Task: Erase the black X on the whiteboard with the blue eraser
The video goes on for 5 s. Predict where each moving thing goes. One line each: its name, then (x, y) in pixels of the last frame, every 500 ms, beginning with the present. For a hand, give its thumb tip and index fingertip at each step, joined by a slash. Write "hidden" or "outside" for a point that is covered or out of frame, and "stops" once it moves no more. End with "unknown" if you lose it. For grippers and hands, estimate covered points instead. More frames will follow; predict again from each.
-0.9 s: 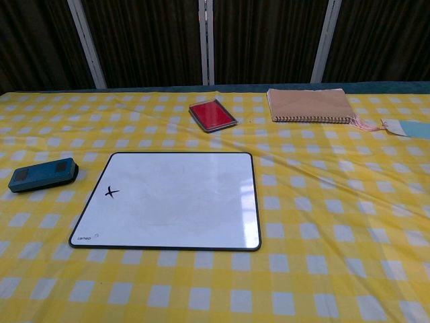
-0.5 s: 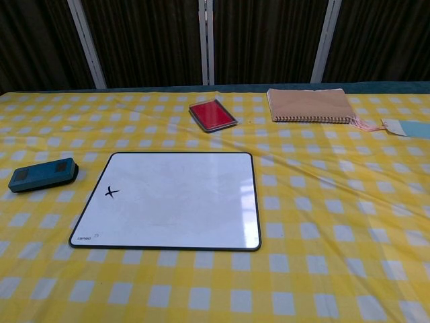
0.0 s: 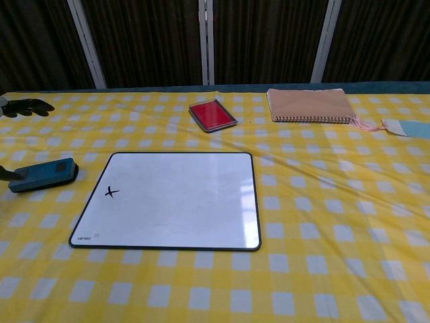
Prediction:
blue eraser: (44, 175) (44, 175) (44, 175) (47, 172) (107, 160) (122, 181) (124, 196) (117, 187) (115, 185) (112, 197) (106, 197)
five-fingered robot hand: (23, 178)/(54, 109) (34, 185)/(59, 137) (40, 189)/(58, 158) (46, 185)/(60, 155) (105, 173)/(122, 145) (119, 194)/(137, 166) (121, 210)/(139, 181) (116, 202)/(132, 172) (112, 199)/(130, 171) (108, 211)/(127, 183) (101, 212)/(122, 183)

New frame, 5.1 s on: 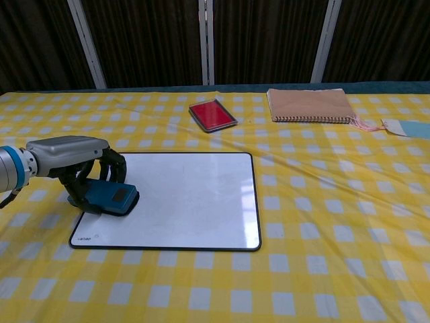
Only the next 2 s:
blue eraser: (104, 196) (110, 229) (85, 171) (46, 172) (47, 176)
five-fingered robot hand: (100, 212)/(120, 183) (103, 246)/(129, 215) (82, 186)/(101, 156) (37, 184)/(63, 151) (1, 147)/(26, 77)

